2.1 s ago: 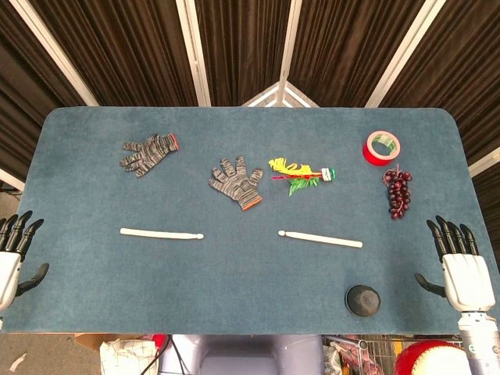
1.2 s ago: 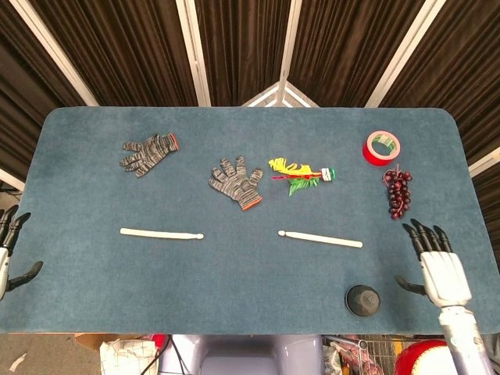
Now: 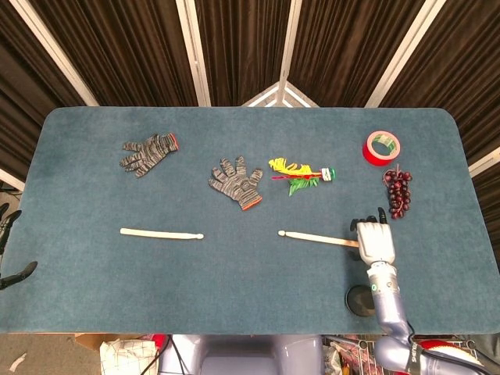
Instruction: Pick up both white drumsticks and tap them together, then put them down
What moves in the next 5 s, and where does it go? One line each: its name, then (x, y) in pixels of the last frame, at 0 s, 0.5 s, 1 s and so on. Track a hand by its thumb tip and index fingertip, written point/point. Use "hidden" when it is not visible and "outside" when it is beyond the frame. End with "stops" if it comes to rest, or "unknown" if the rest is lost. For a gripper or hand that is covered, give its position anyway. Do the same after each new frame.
white wooden drumstick: (320, 238) (320, 238) (320, 238) (320, 238) (320, 238) (320, 238) (320, 237) (318, 235) (316, 230) (316, 223) (344, 222)
left robot hand: (36, 262)/(20, 211) (35, 262)/(20, 210) (35, 262)/(20, 210) (36, 262)/(21, 210) (37, 262)/(22, 210) (37, 262)/(22, 210) (37, 262)/(22, 210) (36, 262)/(22, 210) (38, 261)/(24, 210) (42, 261)/(31, 211) (59, 259)/(54, 211)
right robot hand: (353, 254)/(352, 229) (349, 252)/(347, 230) (347, 250)/(345, 233) (346, 249)/(345, 235) (343, 247)/(343, 237) (342, 246)/(341, 237) (342, 246)/(341, 236) (340, 245)/(340, 235) (338, 242)/(339, 233) (338, 237)/(341, 228) (364, 238)/(369, 229)

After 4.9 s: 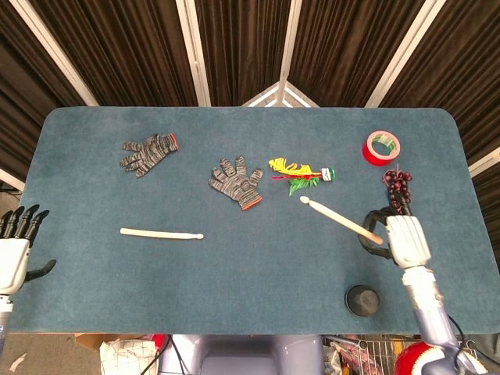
white wooden drumstick: (162, 234) (162, 234) (162, 234) (162, 234) (162, 234) (162, 234) (162, 235) (161, 235) (159, 230) (157, 224) (164, 216)
white wooden drumstick: (341, 220) (353, 227) (336, 210) (327, 198) (332, 194) (335, 194) stops
left robot hand: (55, 261)/(48, 212) (76, 253)/(77, 209) (116, 244)/(123, 212) (116, 235)/(123, 210) (134, 238)/(140, 223) (135, 237)/(139, 226) (138, 238)/(142, 228) (137, 238)/(140, 230) (135, 237)/(137, 228) (132, 233)/(134, 223) (137, 226)/(138, 216)
right robot hand: (362, 237)/(366, 228) (373, 242)/(379, 233) (357, 227)/(362, 216) (349, 214)/(355, 205) (354, 210)/(359, 200) (357, 210)/(362, 201) stops

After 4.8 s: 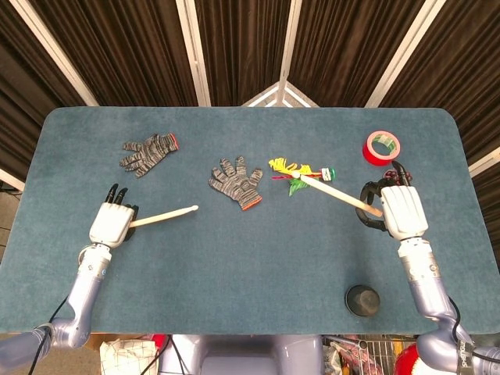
white wooden drumstick: (159, 218) (171, 213) (184, 206) (196, 200) (203, 201) (209, 204) (218, 205) (228, 201) (230, 198) stops
white wooden drumstick: (337, 194) (338, 191) (337, 184) (310, 169) (283, 174) (277, 180) (278, 179) (277, 181) (269, 186) (262, 192) (260, 195)
left robot hand: (133, 229)/(134, 219) (144, 222)/(144, 213) (155, 214)/(155, 206) (167, 207)/(167, 200) (176, 207)/(174, 200) (186, 212)/(184, 204) (199, 214)/(196, 207) (209, 210)/(205, 202) (210, 206)/(206, 198) stops
right robot hand: (359, 210)/(363, 201) (359, 208)/(364, 199) (358, 202)/(363, 193) (332, 188)/(336, 178) (306, 192)/(310, 182) (300, 196)/(304, 187) (301, 196)/(306, 187) (301, 197)/(305, 189) (295, 203)/(298, 193) (289, 207)/(291, 196) (286, 210)/(289, 200)

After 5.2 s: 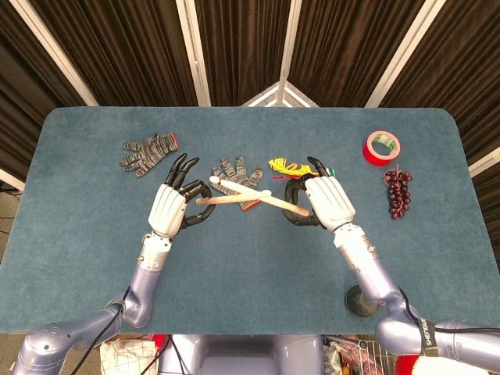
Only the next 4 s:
white wooden drumstick: (234, 198) (236, 200) (220, 199) (185, 199) (155, 209) (156, 222) (160, 239) (157, 244) (157, 244)
white wooden drumstick: (259, 196) (259, 197) (278, 191) (309, 199) (327, 222) (331, 231) (331, 248) stops
left robot hand: (212, 205)/(209, 197) (216, 207)/(211, 198) (199, 205)/(195, 196) (158, 203)/(157, 195) (125, 215)/(127, 206) (128, 225)/(131, 215) (131, 230)/(140, 216) (123, 230)/(134, 205) (52, 259)/(51, 221)
right robot hand: (286, 212)/(289, 201) (285, 212)/(288, 201) (304, 206)/(307, 195) (334, 211)/(336, 200) (353, 230)/(353, 219) (356, 238)/(354, 225) (357, 250)/(351, 224) (355, 250)/(348, 202) (402, 276)/(409, 221)

